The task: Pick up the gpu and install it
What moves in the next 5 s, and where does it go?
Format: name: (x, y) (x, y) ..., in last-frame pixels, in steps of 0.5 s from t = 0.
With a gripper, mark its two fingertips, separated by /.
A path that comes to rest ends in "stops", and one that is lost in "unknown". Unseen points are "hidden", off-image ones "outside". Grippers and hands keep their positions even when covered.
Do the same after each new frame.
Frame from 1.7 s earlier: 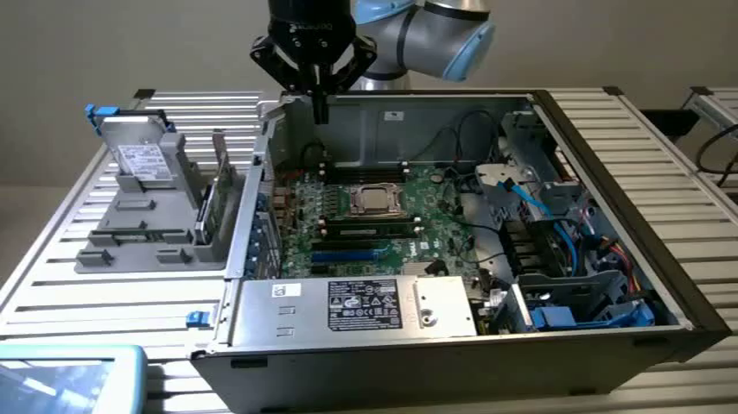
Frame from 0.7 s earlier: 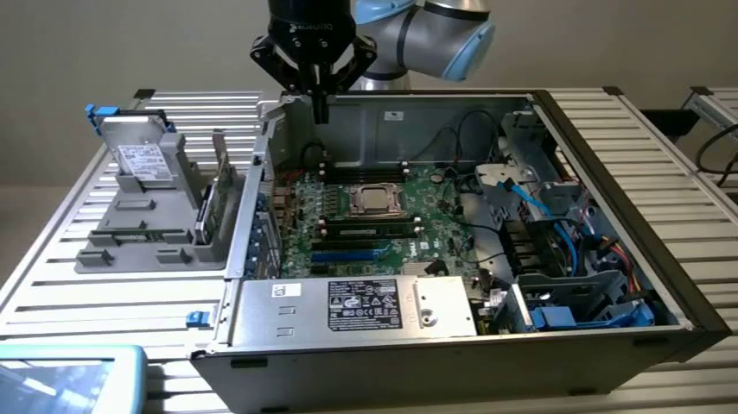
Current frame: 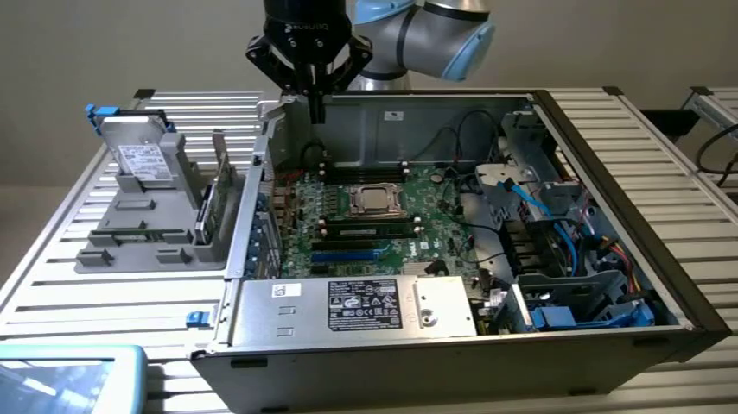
gripper: (316, 116)/(315, 116) (298, 117)/(296, 117) (279, 117)/(277, 117) (262, 118)/(261, 118) (245, 118)/(243, 118) (229, 119)/(227, 119) (213, 119)/(212, 119) (199, 120)/(197, 120) (186, 122)/(184, 122) stops

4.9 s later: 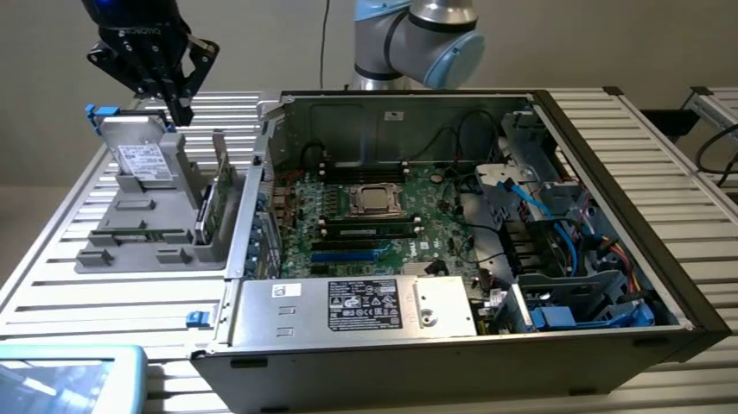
gripper: (184, 119)/(183, 119) (184, 119)/(183, 119) (184, 119)/(183, 119) (186, 119)/(181, 119) (194, 119)/(173, 118) (199, 121)/(170, 121) (199, 128)/(171, 127) (196, 134)/(168, 133) (196, 140)/(168, 139) (198, 145)/(170, 145) (200, 151)/(173, 150)

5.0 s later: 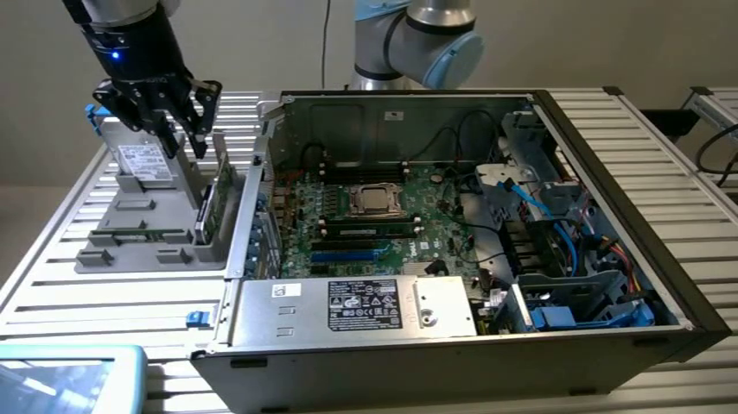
gripper: (200, 151)/(173, 150) (202, 155)/(175, 154) (203, 159)/(177, 158) (204, 166)/(179, 165) (206, 171)/(181, 171) (209, 176)/(184, 176) (210, 181)/(186, 181) (216, 183)/(185, 183) (218, 187)/(188, 188) (219, 192)/(190, 192) (221, 195)/(192, 195)

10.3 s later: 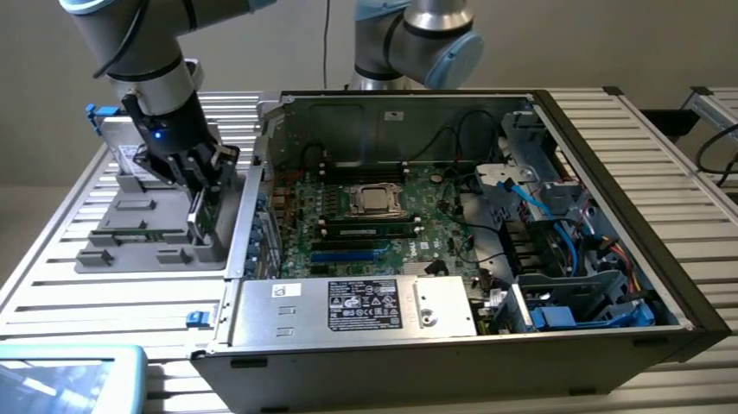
green graphics card: (208, 194) (203, 186) (198, 176) (193, 164) (189, 153) (187, 140) (190, 126) (196, 112) (207, 96) (222, 87) (243, 87)
gripper: (213, 198)/(200, 197) (209, 187)/(196, 187) (204, 176)/(191, 176) (200, 164)/(186, 163) (195, 151)/(180, 151) (193, 138)/(179, 137) (196, 123)/(181, 123) (201, 108)/(185, 107) (211, 91)/(195, 90) (229, 81)/(212, 80) (250, 80)/(233, 80)

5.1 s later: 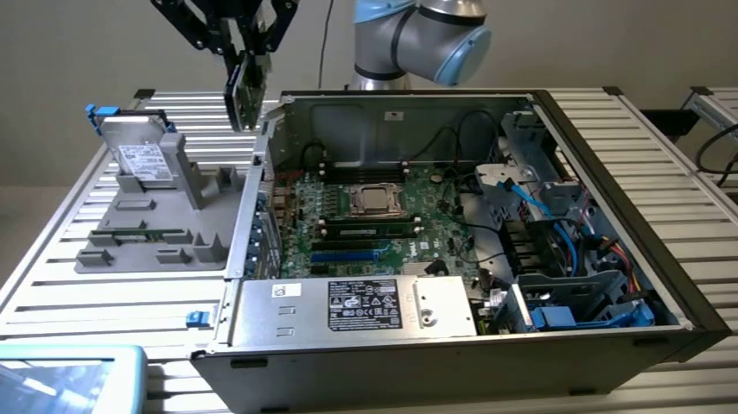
green graphics card: (247, 87) (266, 87) (286, 90) (305, 95) (324, 101) (343, 107) (362, 114) (380, 122) (394, 130) (398, 135) (400, 138)
gripper: (254, 80)/(237, 80) (274, 80)/(258, 80) (295, 81)/(278, 80) (315, 85)/(298, 84) (330, 91)/(314, 90) (348, 99)/(332, 99) (366, 108)/(351, 107) (384, 116)/(368, 115) (396, 124)/(380, 123) (401, 130)/(386, 130) (403, 133)/(388, 132)

